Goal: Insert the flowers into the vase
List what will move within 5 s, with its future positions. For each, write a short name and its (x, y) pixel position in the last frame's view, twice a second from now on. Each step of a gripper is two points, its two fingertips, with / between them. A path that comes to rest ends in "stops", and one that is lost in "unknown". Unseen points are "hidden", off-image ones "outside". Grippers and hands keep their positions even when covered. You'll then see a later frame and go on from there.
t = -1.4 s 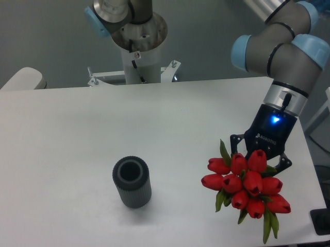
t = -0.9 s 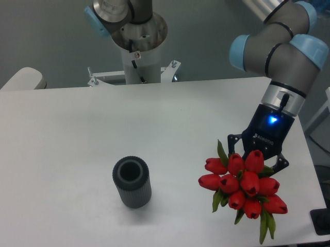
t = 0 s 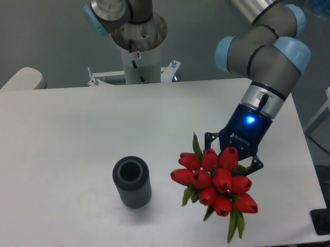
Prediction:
bouquet of red tulips: (215, 183) (193, 150) (156, 130) (133, 124) (115, 120) (113, 123) (117, 135) (123, 147) (128, 155) (126, 160) (125, 168)
gripper: (217, 189)/(210, 185) (192, 169)/(185, 163) (146, 159)/(140, 152) (130, 158)/(125, 152) (116, 151)/(111, 145) (116, 153)/(111, 147) (118, 161)/(113, 155) (124, 169)/(120, 163) (130, 174)/(124, 166) (133, 178)/(123, 164) (143, 183)/(123, 154)

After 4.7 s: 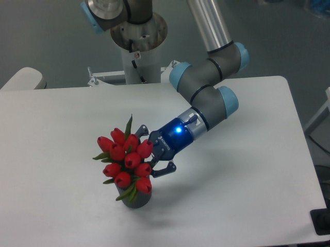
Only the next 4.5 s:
bouquet of red tulips: (126, 163) (124, 172) stops
gripper: (134, 178)/(122, 162) (148, 183)/(127, 155) (165, 178)/(143, 153) (214, 162)/(185, 141) (286, 142)/(248, 128) (321, 135)/(280, 126) outside/(296, 132) outside/(291, 136) (318, 139)/(286, 119) (310, 139)/(280, 119)

